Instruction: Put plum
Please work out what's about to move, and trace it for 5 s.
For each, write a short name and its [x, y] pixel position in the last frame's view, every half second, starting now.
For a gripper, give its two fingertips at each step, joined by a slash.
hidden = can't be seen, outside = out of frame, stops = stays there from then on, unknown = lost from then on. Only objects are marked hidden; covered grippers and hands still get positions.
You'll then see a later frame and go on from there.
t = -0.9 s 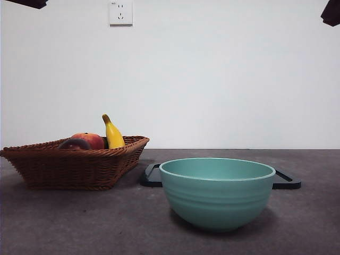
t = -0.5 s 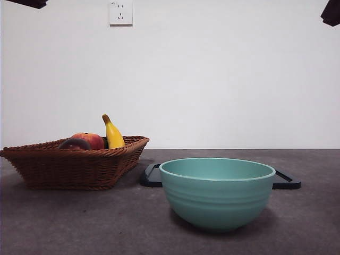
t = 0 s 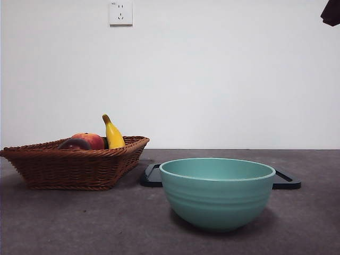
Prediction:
right gripper: [322, 17]/[328, 24] [322, 17]/[328, 24] [317, 14]/[323, 21] [317, 14]/[323, 21] [317, 14]/[323, 21] [317, 14]/[323, 21] [316, 15]/[322, 22] [315, 16]/[321, 23] outside outside outside

